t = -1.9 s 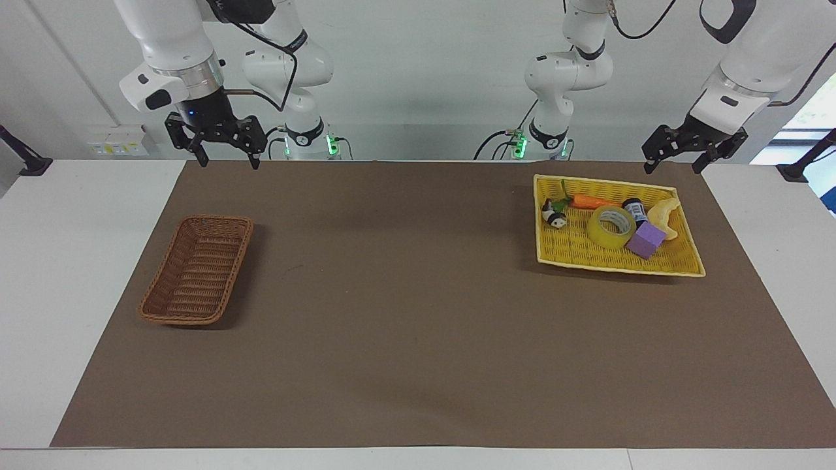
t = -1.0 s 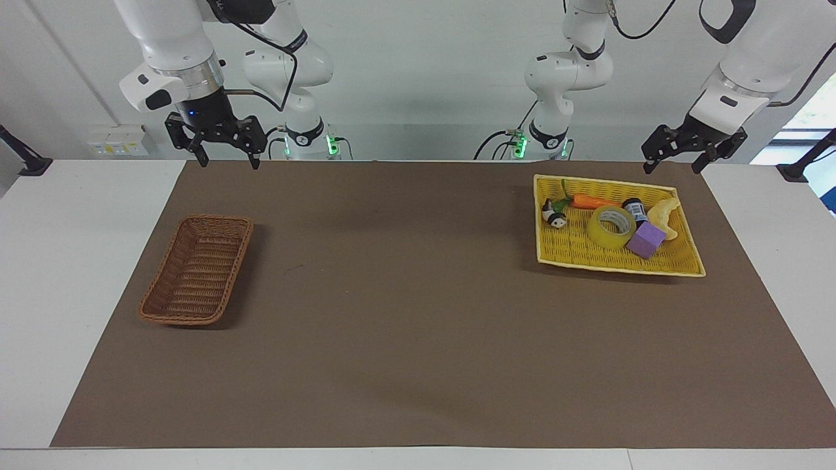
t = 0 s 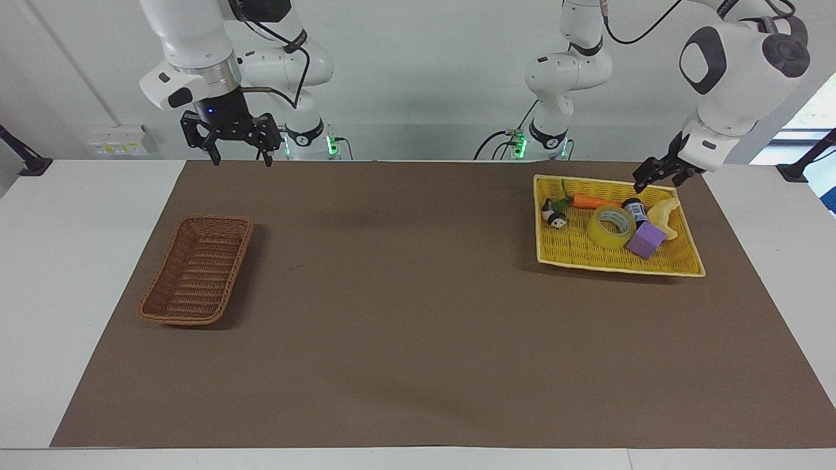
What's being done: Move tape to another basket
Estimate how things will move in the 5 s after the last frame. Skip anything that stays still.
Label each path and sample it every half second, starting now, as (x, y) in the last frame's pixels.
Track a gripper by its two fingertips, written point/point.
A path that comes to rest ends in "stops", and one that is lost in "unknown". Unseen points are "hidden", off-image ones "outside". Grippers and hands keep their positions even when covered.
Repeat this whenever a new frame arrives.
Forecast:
yellow tape roll: (610, 227) (610, 227) (610, 227) (610, 227) (610, 227) (610, 227) (611, 226) (611, 226) (599, 222) (623, 215) (627, 210)
robot's left gripper: (639, 190)/(674, 183) (617, 206)/(642, 192) (603, 213)/(623, 197) (600, 217)/(616, 205) (608, 216)/(626, 201) (615, 213)/(632, 198) (615, 216)/(629, 203) (607, 222)/(618, 212) (600, 221)/(605, 217) (631, 210)/(637, 206) (636, 208)/(643, 204)
robot's right gripper: (220, 162)/(268, 163) (217, 161)/(265, 163) (216, 161)/(265, 163) (216, 161)/(264, 163) (215, 161)/(264, 163) (215, 161)/(264, 163) (215, 161)/(264, 163) (215, 161)/(263, 164) (214, 161)/(263, 164) (222, 162)/(269, 163) (254, 166)/(297, 160)

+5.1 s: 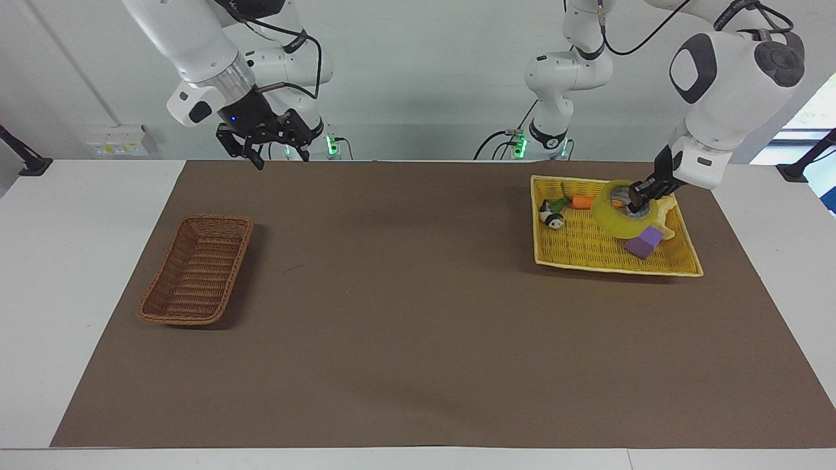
yellow tape roll: (624, 209) (594, 204) (553, 189) (495, 168) (461, 162) (462, 164) (462, 164) (459, 163) (453, 162) (446, 163) (434, 166)
robot's left gripper: (633, 210)/(641, 207) (607, 210)/(616, 211) (561, 197)/(568, 200) (495, 174)/(503, 178) (471, 172)/(479, 174) (473, 173)/(481, 175) (473, 173)/(481, 175) (470, 173)/(479, 175) (462, 171)/(470, 174) (459, 166)/(481, 173) (476, 158)/(508, 165)
robot's right gripper: (265, 166)/(307, 158) (303, 167)/(339, 161) (351, 174)/(382, 168) (401, 178)/(429, 173) (406, 180)/(436, 175) (403, 180)/(432, 172) (418, 171)/(447, 161) (426, 167)/(455, 156) (435, 165)/(457, 157) (437, 169)/(438, 169) (434, 170)/(434, 170)

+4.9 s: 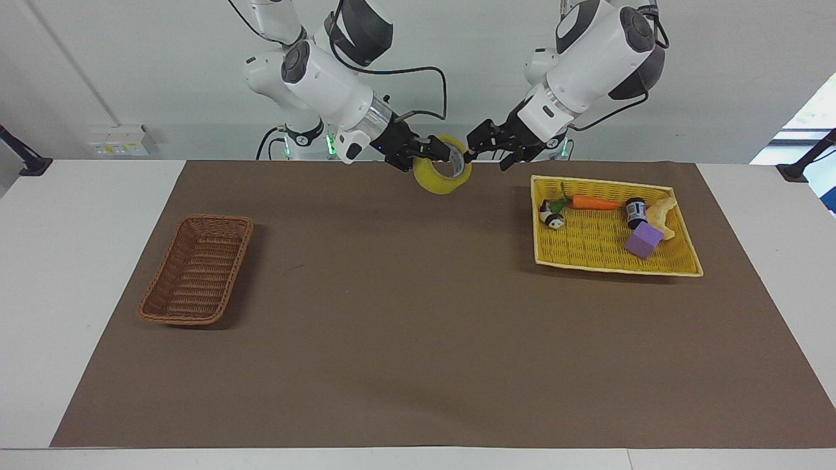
yellow tape roll: (441, 164) (417, 170) (328, 171) (243, 203) (203, 233) (200, 255) (201, 259) (202, 262) (195, 268) stops
robot's left gripper: (468, 160)/(501, 167) (504, 158)/(538, 163) (557, 172)/(594, 173) (610, 175)/(650, 173) (640, 179)/(683, 178) (647, 178)/(690, 176) stops
robot's right gripper: (435, 170)/(435, 170) (412, 175)/(412, 175) (331, 177)/(331, 177) (228, 202)/(228, 202) (202, 243)/(202, 243) (199, 260)/(199, 260) (201, 263)/(201, 263) (196, 268)/(207, 263) (140, 274)/(176, 262) (132, 271)/(177, 264) (182, 241)/(226, 243)

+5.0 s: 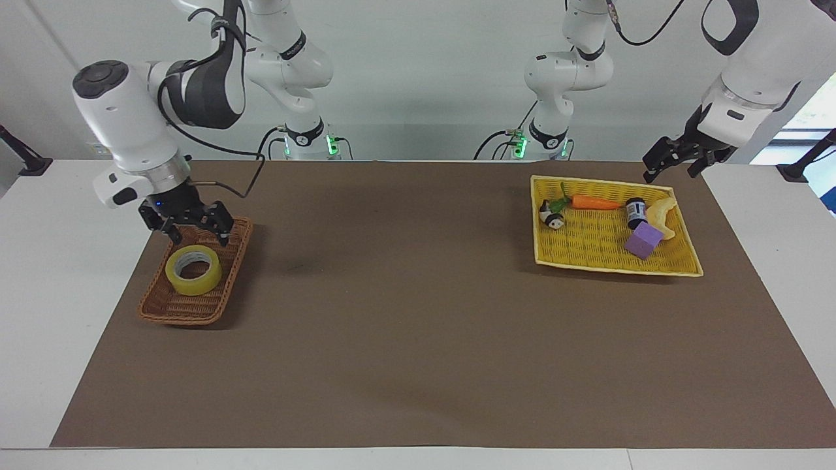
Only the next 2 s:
robot's right gripper: (182, 241)/(226, 243) (244, 208)/(287, 214) (226, 151)/(272, 157) (208, 148)/(255, 149) (190, 138)/(240, 141)

